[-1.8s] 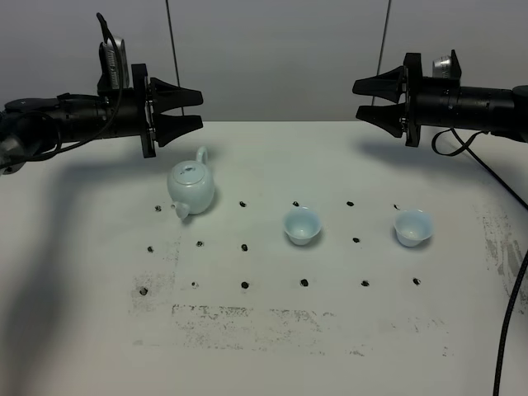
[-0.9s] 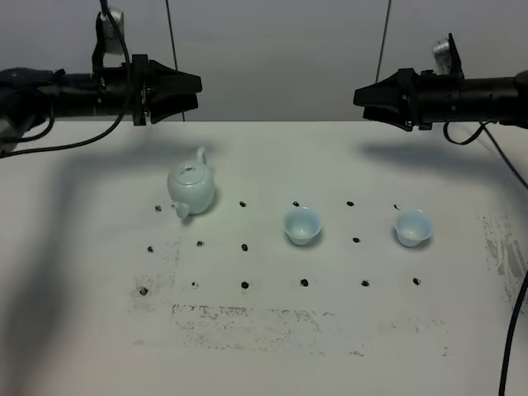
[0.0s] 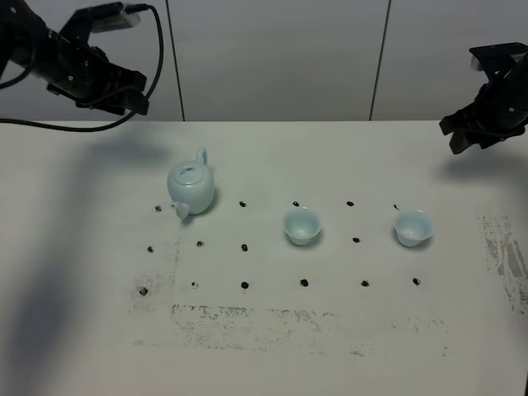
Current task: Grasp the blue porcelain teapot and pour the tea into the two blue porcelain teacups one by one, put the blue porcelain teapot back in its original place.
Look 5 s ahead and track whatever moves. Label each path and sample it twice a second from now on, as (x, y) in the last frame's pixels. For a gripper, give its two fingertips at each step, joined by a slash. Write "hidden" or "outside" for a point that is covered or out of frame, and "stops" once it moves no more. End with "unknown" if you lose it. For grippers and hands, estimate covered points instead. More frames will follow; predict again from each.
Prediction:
left gripper: (148, 109)/(124, 111) (87, 82)/(67, 84) (76, 84)/(56, 87) (73, 92)/(50, 95) (70, 97)/(45, 101) (69, 95)/(45, 99) (69, 93)/(44, 97) (89, 90)/(66, 95) (136, 87)/(116, 91) (179, 95)/(161, 98) (201, 123)/(185, 125)
right gripper: (441, 126)/(455, 151) (491, 107)/(515, 134) (514, 126)/(526, 149) outside outside outside outside outside outside outside outside

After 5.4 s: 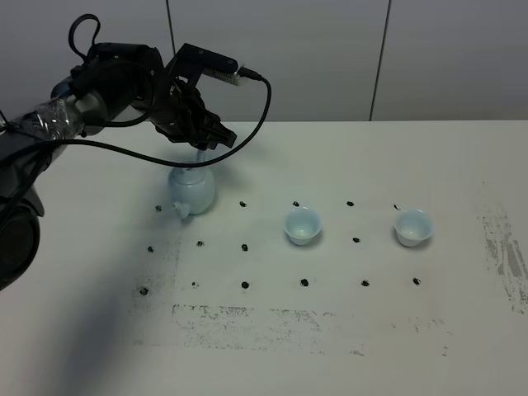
left gripper: (215, 147)/(201, 149) (208, 152)/(195, 155) (195, 154)/(183, 157) (180, 147)/(169, 150) (171, 153)/(161, 156) (161, 158)/(152, 160) (141, 144)/(132, 147) (132, 156)/(119, 160) (141, 172)/(130, 176) (151, 187)/(140, 192) (120, 186)/(125, 195)

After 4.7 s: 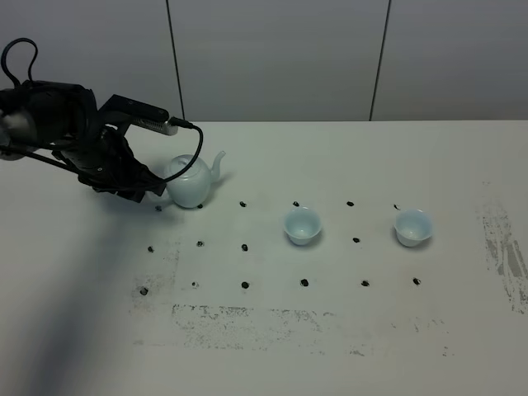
pale blue porcelain teapot: (187, 181) (187, 181) (187, 181) (187, 181) (187, 181) (187, 181) (188, 181) (190, 181) (194, 181) (205, 152) (265, 119)
left gripper: (145, 195)/(136, 201) (101, 180)/(116, 189) (106, 177)/(139, 184) (121, 184)/(153, 190) (136, 190)/(167, 196) (143, 190)/(165, 196) (149, 190)/(164, 195) (155, 190)/(165, 194) (162, 189)/(167, 192) (171, 160)/(176, 164) (230, 127)/(235, 131)

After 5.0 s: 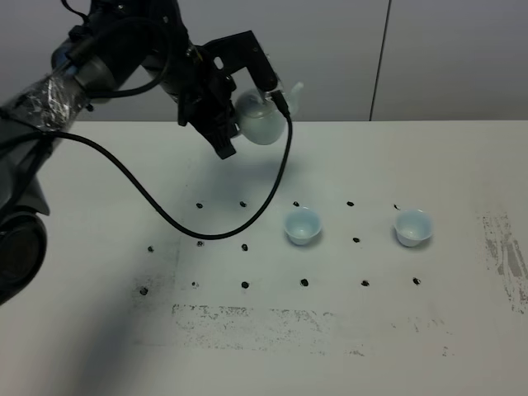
pale blue porcelain teapot: (260, 117) (318, 139) (337, 138) (340, 144) (348, 152) (360, 161) (366, 166) (371, 171) (373, 173) stops
left gripper: (225, 126)/(230, 130) (284, 139)/(289, 142) (302, 132)/(306, 136) (306, 134)/(310, 138) (315, 138)/(319, 142) (329, 142)/(333, 146) (338, 144)/(342, 148) (346, 147)/(350, 150) (350, 147)/(354, 151) (352, 148)/(356, 151) (355, 148)/(359, 152)

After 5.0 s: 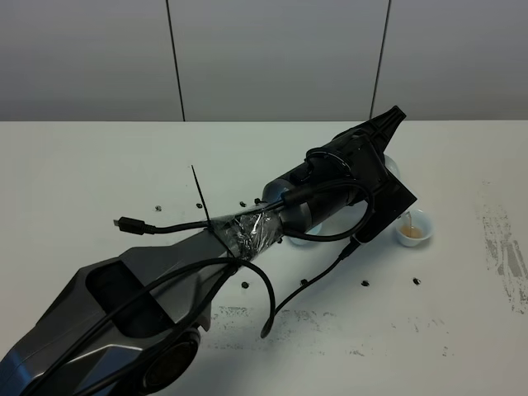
pale blue porcelain teapot: (375, 176) (380, 174) (376, 172) (376, 170) (374, 171) (372, 173) (373, 169) (386, 148) (391, 177) (400, 222) (411, 257)
left gripper: (355, 148)/(359, 152) (360, 146)/(364, 149) (358, 143)/(362, 146) (359, 141)/(363, 145) (354, 144)/(358, 148) (349, 148)/(353, 151) (346, 149)/(350, 153) (352, 146)/(357, 149) (352, 186)/(357, 190) (362, 232)/(367, 236) (374, 268)/(378, 272)

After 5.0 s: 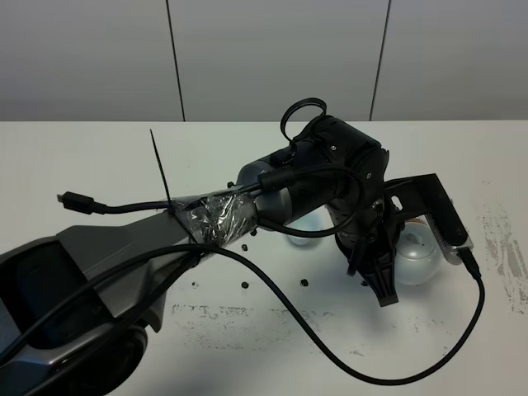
pale blue porcelain teapot: (412, 256) (408, 268) (356, 191) (264, 163) (254, 170) (250, 176) (255, 178) (262, 178) (268, 179) (271, 180) (275, 179)
left gripper: (374, 267)/(379, 271) (371, 278)/(376, 283) (318, 200)/(323, 205) (228, 162)/(233, 166) (222, 158)/(226, 163) (221, 156)/(225, 160) (229, 154)/(233, 158) (240, 151)/(244, 155) (248, 150)/(252, 153) (253, 149)/(257, 152) (258, 147)/(262, 150)

